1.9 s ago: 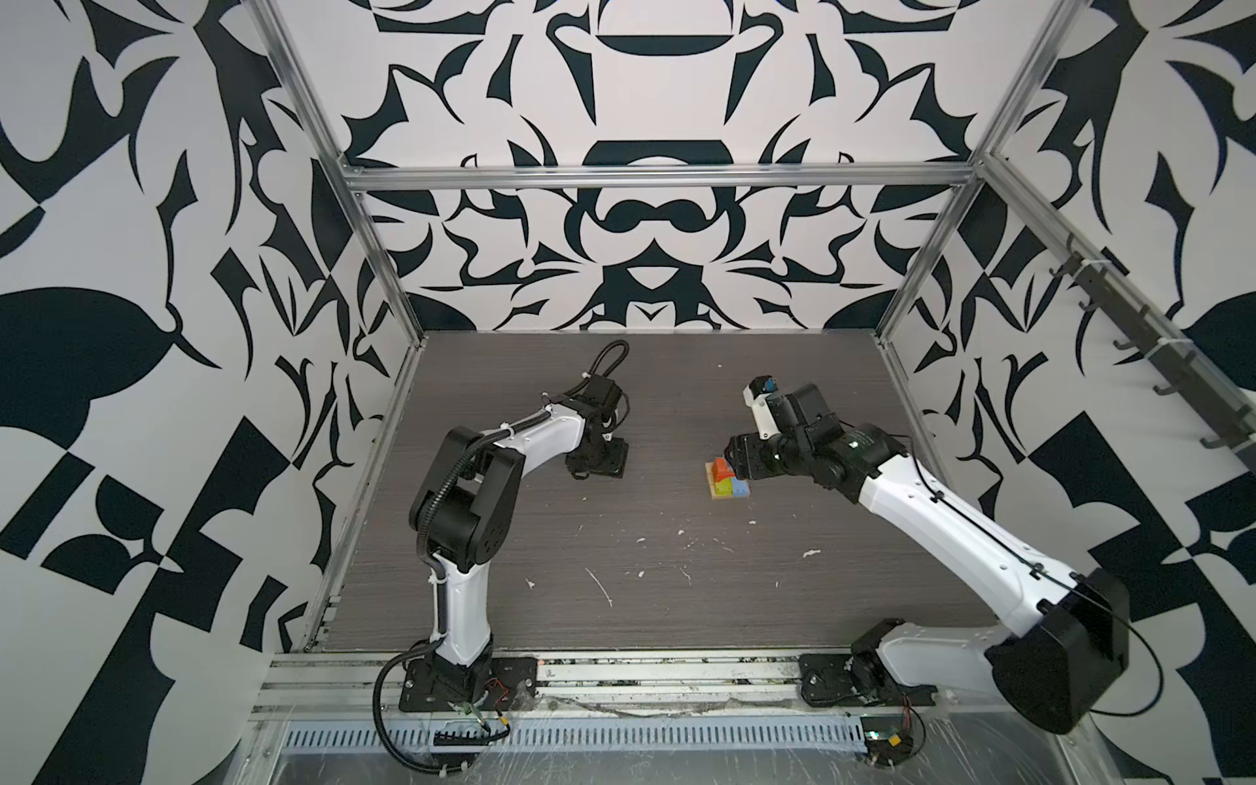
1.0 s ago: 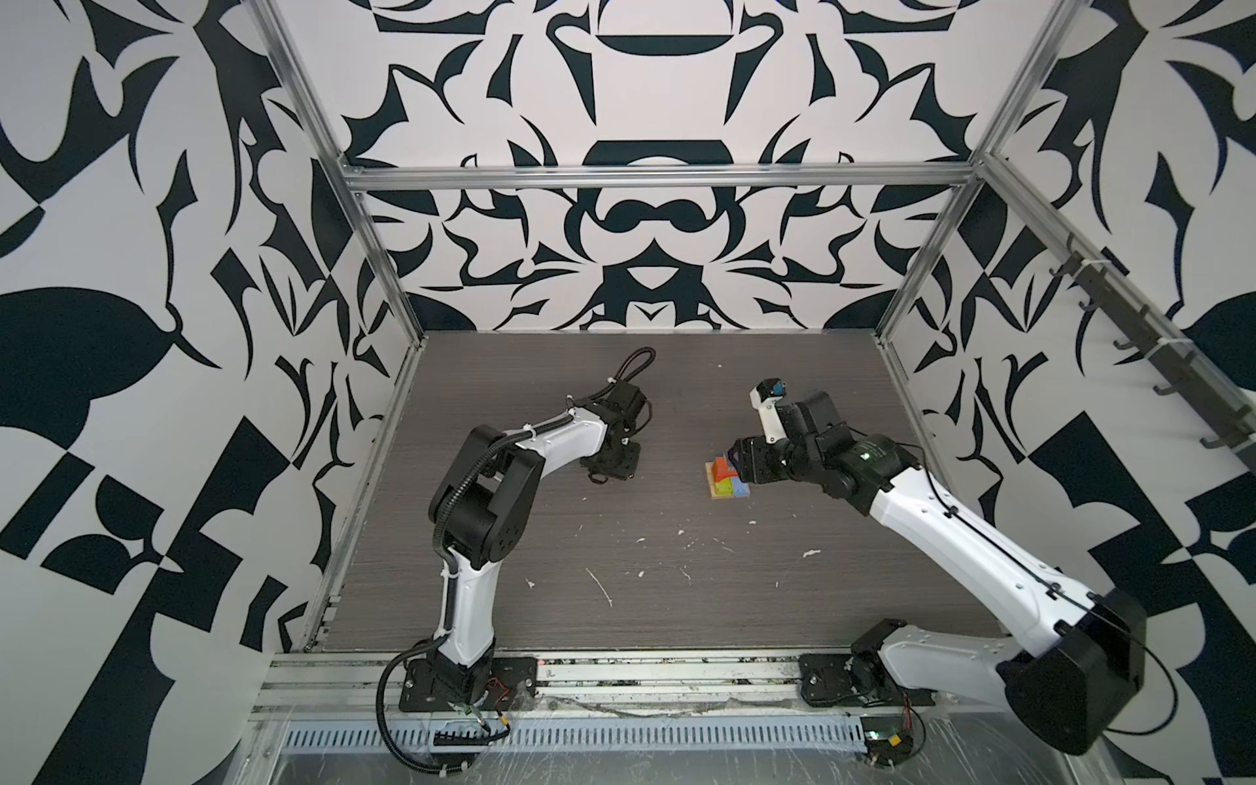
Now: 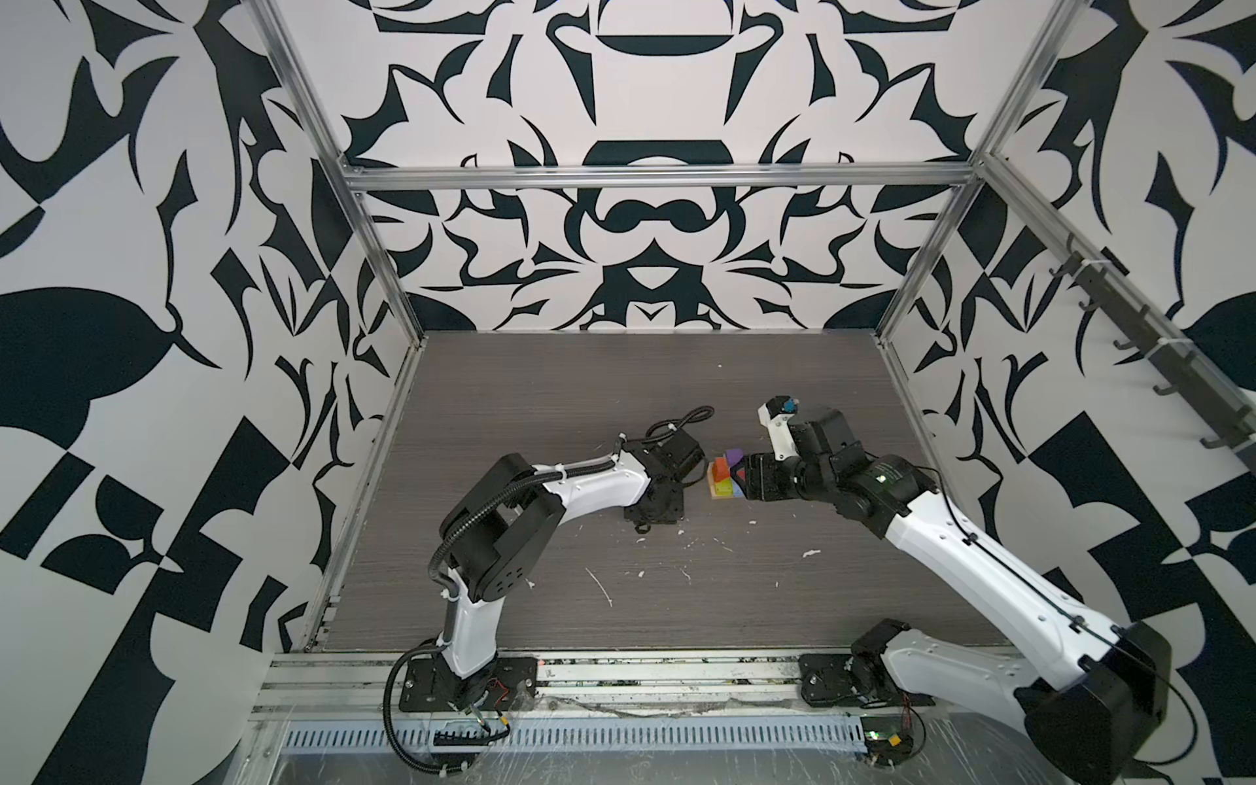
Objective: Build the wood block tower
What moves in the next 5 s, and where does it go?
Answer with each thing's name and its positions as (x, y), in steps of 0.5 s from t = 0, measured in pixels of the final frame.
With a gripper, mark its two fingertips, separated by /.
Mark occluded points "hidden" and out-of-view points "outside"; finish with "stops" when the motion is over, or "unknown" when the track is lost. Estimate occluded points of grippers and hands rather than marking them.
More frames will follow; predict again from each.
robot's left gripper: (651, 515)/(667, 515) (657, 521)/(680, 519) (639, 521)/(681, 517) (588, 490)/(636, 479) (585, 480)/(631, 468) (585, 485)/(631, 472) (570, 484)/(617, 470) stops
robot's right gripper: (731, 473)/(763, 471) (732, 494)/(763, 492) (714, 508)/(747, 501) (684, 517)/(718, 508) (667, 514)/(700, 509) (656, 516)/(685, 513) (653, 517)/(678, 514) (654, 516)/(673, 514) (658, 518)/(672, 516) (663, 506)/(677, 504) (677, 485)/(691, 482)

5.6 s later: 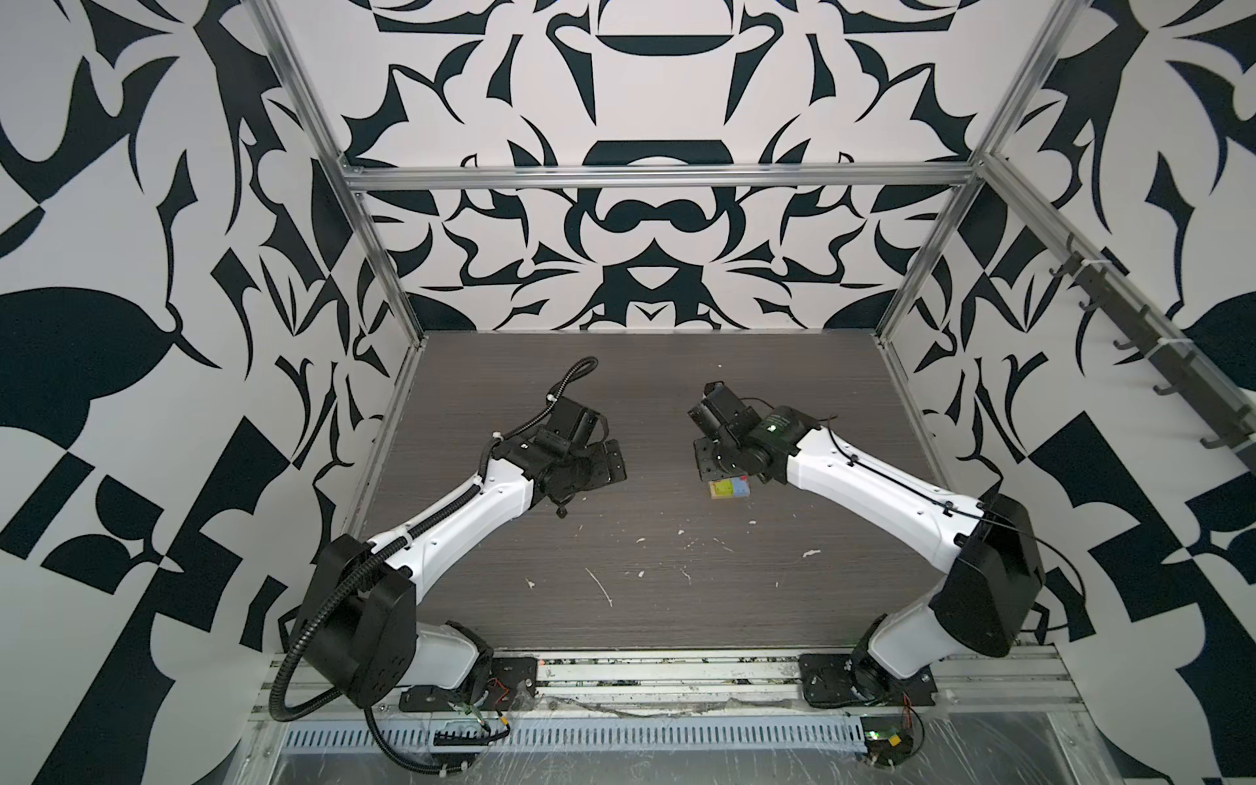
robot's left gripper: (577, 480)/(622, 465) (581, 484)/(626, 469) (603, 472)/(645, 458) (621, 466)/(660, 454) stops
robot's right gripper: (709, 459)/(723, 456) (726, 451)/(740, 449) stops

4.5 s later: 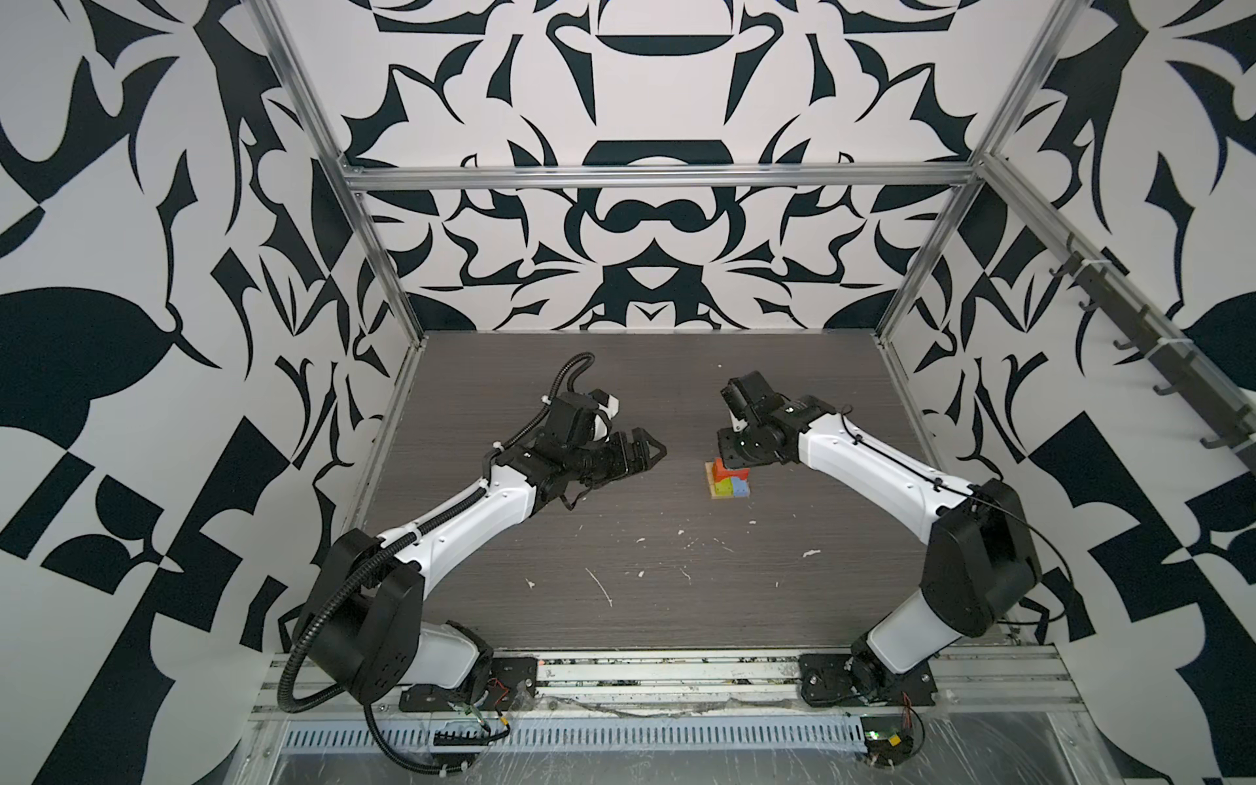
robot's left gripper: (629, 465)/(664, 451) (629, 465)/(664, 451) (629, 464)/(664, 450) (629, 464)/(664, 450) (627, 466)/(663, 452) (610, 457)/(654, 446) (548, 431)/(597, 426) (460, 443)/(509, 431) (447, 455)/(495, 443) stops
robot's right gripper: (728, 454)/(743, 452) (729, 454)/(743, 452) (727, 453)/(743, 451) (725, 453)/(744, 450) (716, 449)/(750, 445) (730, 424)/(780, 419) (797, 428)/(855, 432) (832, 457)/(887, 473) (833, 457)/(885, 476) (805, 450)/(855, 458) (800, 449)/(850, 454)

